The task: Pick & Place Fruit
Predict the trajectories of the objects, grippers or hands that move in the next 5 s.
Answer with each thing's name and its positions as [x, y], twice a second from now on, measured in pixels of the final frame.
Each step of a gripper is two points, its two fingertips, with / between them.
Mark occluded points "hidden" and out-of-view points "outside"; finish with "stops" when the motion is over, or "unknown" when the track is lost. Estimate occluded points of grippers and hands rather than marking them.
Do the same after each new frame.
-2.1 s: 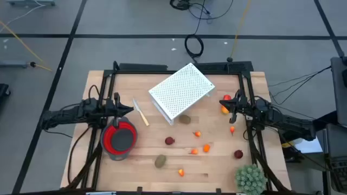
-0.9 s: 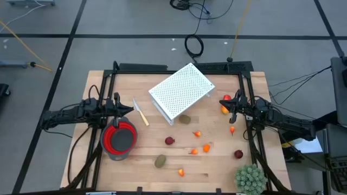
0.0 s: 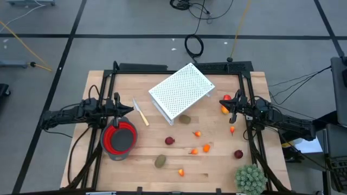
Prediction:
robot's left gripper: [134, 109]/[134, 109] [134, 109]/[134, 109] [134, 109]/[134, 109] [134, 109]/[134, 109] [133, 106]/[133, 106] [129, 96]/[129, 97] [143, 105]/[143, 105] [134, 118]/[134, 118] [127, 124]/[127, 124] [126, 126]/[127, 126] [123, 123]/[126, 125]

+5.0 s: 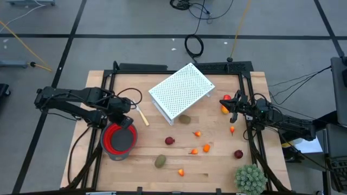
red and grey colander: [119, 139] [119, 139] [119, 139] [119, 139] [119, 140] [119, 142] [120, 143] [128, 144] [139, 146] [150, 140] [160, 126]
robot's left gripper: [123, 123]/[126, 125] [118, 118]/[126, 123] [133, 120]/[132, 131] [136, 123]/[131, 131] [137, 126]/[134, 130] [135, 130]/[134, 131] [130, 130]/[130, 130] [133, 129]/[133, 129] [134, 130]/[134, 131] [139, 129]/[139, 129] [150, 118]/[150, 118]

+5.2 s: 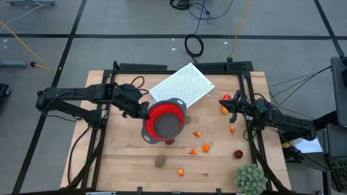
red and grey colander: [164, 121] [166, 114] [170, 105] [171, 100] [172, 96] [173, 92] stops
robot's left gripper: [150, 118]/[150, 118] [152, 112]/[152, 112] [154, 102]/[154, 102] [165, 95]/[165, 95] [158, 93]/[158, 93] [157, 90]/[157, 90] [161, 91]/[161, 91] [159, 91]/[159, 91] [159, 90]/[160, 90] [162, 93]/[162, 93] [157, 94]/[157, 94]

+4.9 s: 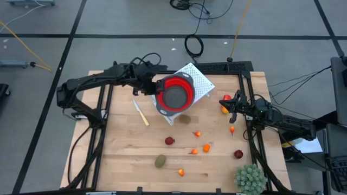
robot's left gripper: [158, 93]/[159, 93] [158, 92]/[158, 92] [157, 93]/[157, 93] [157, 93]/[157, 93] [155, 92]/[158, 92] [152, 93]/[158, 93] [151, 90]/[157, 89] [142, 85]/[147, 83] [141, 89]/[146, 93] [136, 89]/[140, 96] [132, 95]/[134, 102]

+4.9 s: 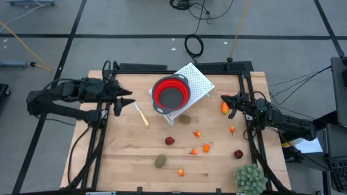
robot's left gripper: [133, 93]/[135, 100] [131, 99]/[131, 106] [128, 100]/[129, 108] [132, 104]/[132, 112] [135, 106]/[134, 114] [135, 106]/[135, 114] [136, 105]/[136, 113] [137, 107]/[137, 114] stops
robot's right gripper: [221, 96]/[221, 96] [224, 92]/[224, 92] [222, 94]/[222, 94] [223, 93]/[223, 93] [223, 93]/[223, 93] [223, 93]/[223, 92] [225, 90]/[225, 89] [220, 89]/[222, 86] [220, 93]/[221, 92] [229, 98]/[229, 98] [228, 103]/[231, 102]

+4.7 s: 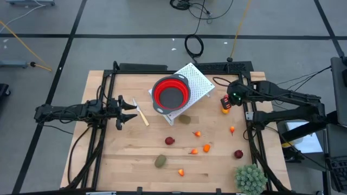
robot's right gripper: [229, 99]/[230, 99] [228, 104]/[232, 102] [227, 105]/[235, 103] [226, 105]/[235, 103] [224, 103]/[237, 102] [221, 101]/[234, 101] [221, 102]/[235, 101] [224, 98]/[237, 99] [222, 104]/[234, 106] [221, 105]/[232, 108] [224, 105]/[230, 107]

